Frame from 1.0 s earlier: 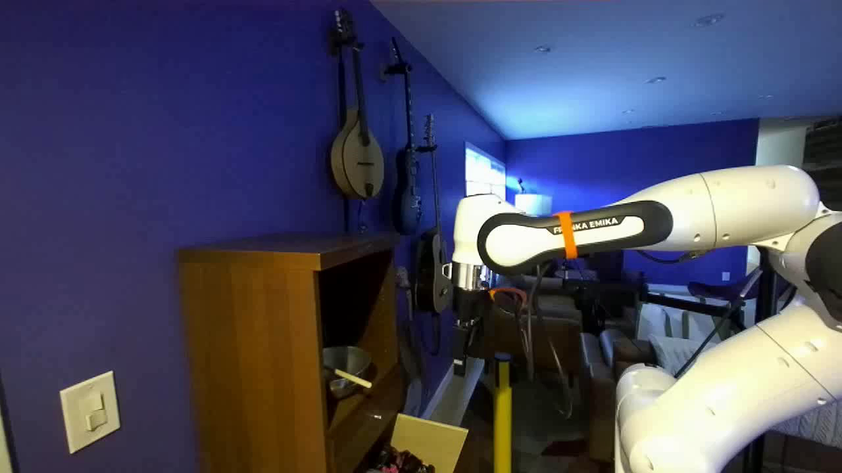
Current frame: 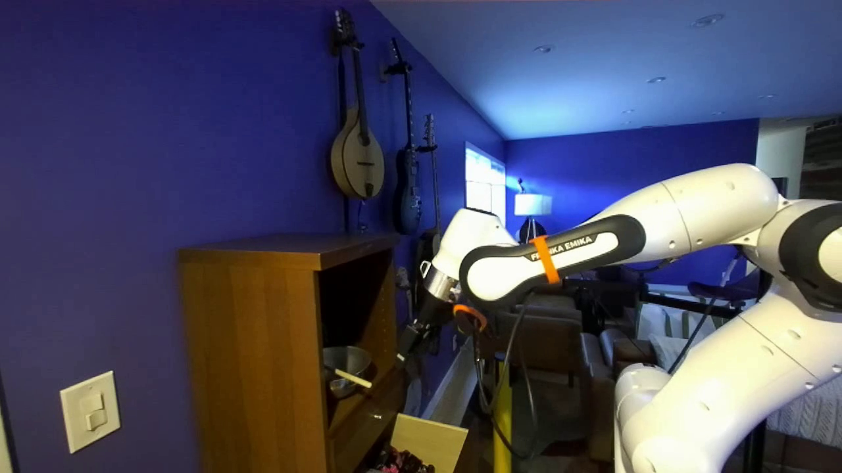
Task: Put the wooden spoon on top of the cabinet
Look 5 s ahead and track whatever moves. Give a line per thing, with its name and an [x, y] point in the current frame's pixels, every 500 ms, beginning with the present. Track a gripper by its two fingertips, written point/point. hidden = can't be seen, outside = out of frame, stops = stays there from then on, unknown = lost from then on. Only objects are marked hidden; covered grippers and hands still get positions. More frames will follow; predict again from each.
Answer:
wooden spoon: [342, 374] [342, 374] [342, 374] [342, 374] [342, 374] [341, 361] [360, 341] [397, 331] [440, 325] [446, 298] [430, 252]
gripper: [419, 352]/[398, 365] [402, 377]/[382, 393] [391, 371]/[369, 386] [379, 381]/[360, 392] [369, 385]/[360, 390] [364, 378]/[360, 380] [401, 350]/[398, 351] [464, 336]/[462, 337] [498, 332]/[495, 333] [487, 314]/[482, 314] [463, 276]/[459, 276]

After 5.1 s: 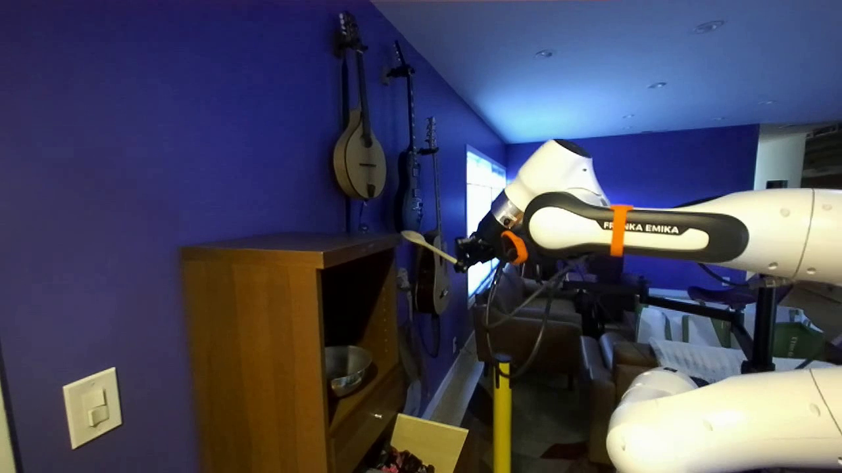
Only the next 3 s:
wooden spoon: [428, 246] [395, 219] [361, 191] [331, 180] [306, 199] [287, 219] [280, 238]
gripper: [460, 269]/[455, 269] [447, 258]/[443, 257] [430, 209]/[426, 208] [376, 201]/[372, 202] [364, 210]/[361, 211] [334, 230]/[329, 231] [326, 231]/[314, 234]

